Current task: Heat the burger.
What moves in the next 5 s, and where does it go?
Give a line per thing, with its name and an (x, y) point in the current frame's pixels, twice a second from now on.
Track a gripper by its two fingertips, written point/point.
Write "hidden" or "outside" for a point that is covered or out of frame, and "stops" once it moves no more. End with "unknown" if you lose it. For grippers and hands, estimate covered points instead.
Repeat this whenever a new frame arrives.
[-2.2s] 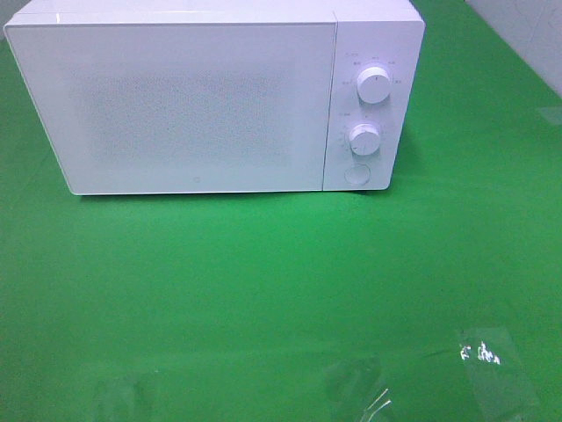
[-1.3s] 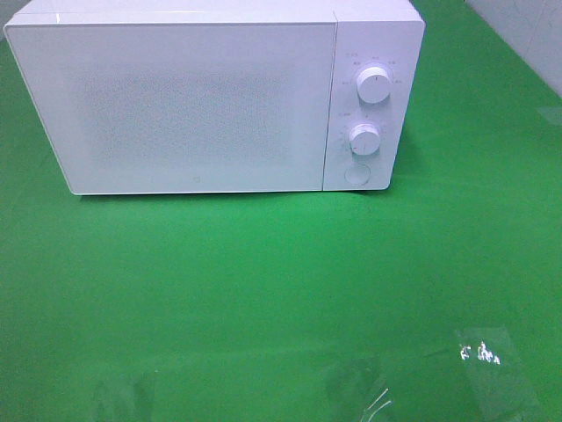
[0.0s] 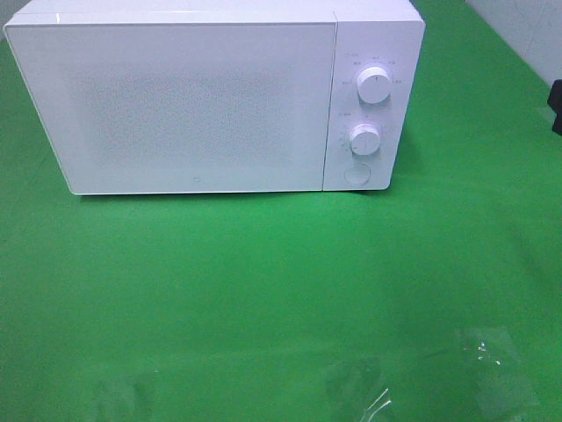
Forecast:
black robot gripper: (553, 92)/(559, 86) (503, 123)/(513, 120) (419, 160)/(429, 160) (365, 164)/(376, 164) (382, 159)/(386, 165) (390, 171)/(389, 180) (389, 187)/(389, 196) (382, 190)/(382, 199) (373, 189)/(373, 197) (364, 185)/(364, 192) (359, 177)/(359, 184)

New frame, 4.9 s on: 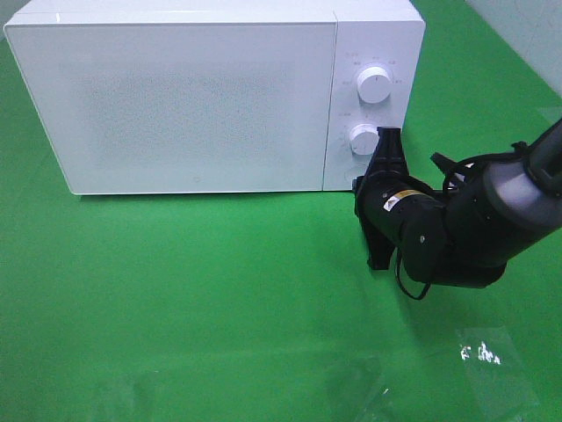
white microwave door: (183, 108) (183, 108) (183, 108) (183, 108) (183, 108) (168, 128) (143, 162) (114, 186) (103, 195) stops
black robot gripper: (357, 179)/(357, 186) (364, 168)/(364, 175) (359, 168)/(359, 175) (359, 168)/(359, 175) (357, 170)/(357, 176) (355, 171)/(355, 177) (354, 171)/(354, 177) (353, 171)/(353, 177) (353, 163)/(353, 169) (342, 181)/(344, 188) (323, 221)/(329, 227)

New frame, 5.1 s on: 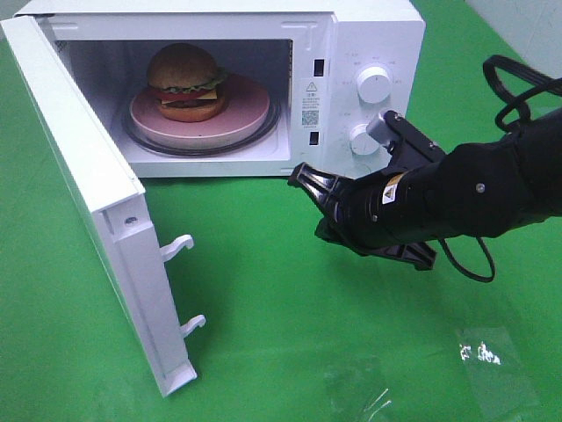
black robot gripper: (319, 229)/(326, 235) (342, 277)/(353, 278) (362, 280)/(373, 275) (372, 216)/(377, 208) (348, 186)/(331, 177) (334, 198)/(313, 190) (291, 193)/(274, 184) (263, 190)/(250, 178) (239, 185)/(231, 169) (228, 173)/(224, 149) (217, 166)/(215, 137)

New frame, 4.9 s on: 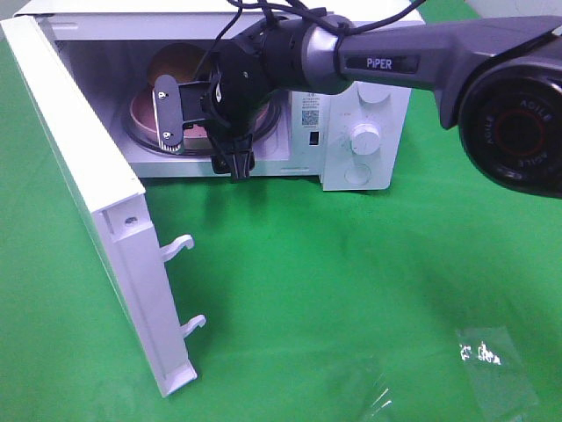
burger: (186, 83) (186, 83) (187, 83) (190, 86) (192, 85) (194, 86) (189, 95) (192, 104) (195, 108) (193, 110) (208, 111)
pink plate: (200, 110) (200, 110) (200, 111) (201, 116) (204, 114) (207, 114) (205, 123) (212, 131) (218, 135) (219, 137) (235, 141)
black robot gripper: (220, 167)/(217, 139) (208, 161)/(208, 133) (205, 156)/(205, 136) (203, 153)/(203, 144) (207, 150)/(207, 142) (214, 151)/(214, 142) (214, 160)/(214, 152) (226, 171)/(226, 162) (241, 178)/(240, 168) (253, 181)/(251, 171) (280, 186)/(278, 175)

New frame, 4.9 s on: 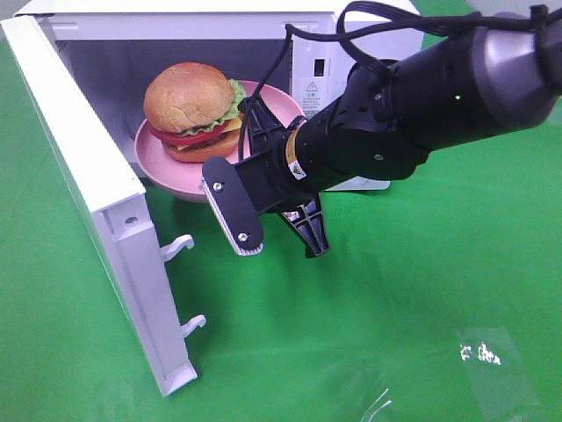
burger: (195, 113) (244, 106) (292, 100) (347, 97) (469, 126) (552, 123) hidden hidden hidden hidden hidden
pink plate: (222, 142) (272, 141) (322, 140) (379, 143) (493, 175) (555, 168) hidden hidden hidden (560, 321) (560, 311)
black robot gripper: (264, 186)/(263, 175) (323, 189)/(321, 177) (382, 192)/(380, 178) (448, 197)/(446, 182) (551, 231)/(550, 217) outside outside outside outside (545, 345)/(550, 327) (519, 332)/(540, 310)

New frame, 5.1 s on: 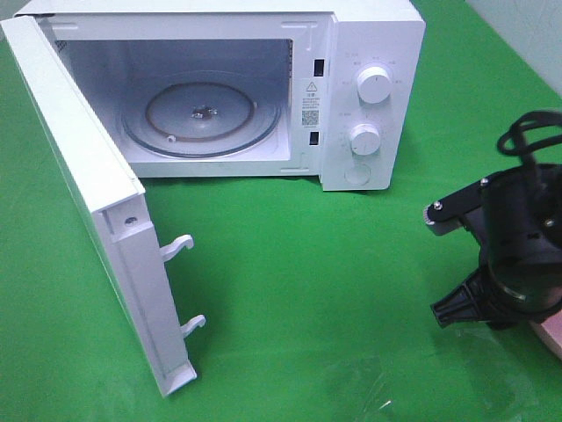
black robot gripper: (508, 326)/(535, 306) (494, 300)/(514, 288) outside outside outside outside outside outside outside outside outside

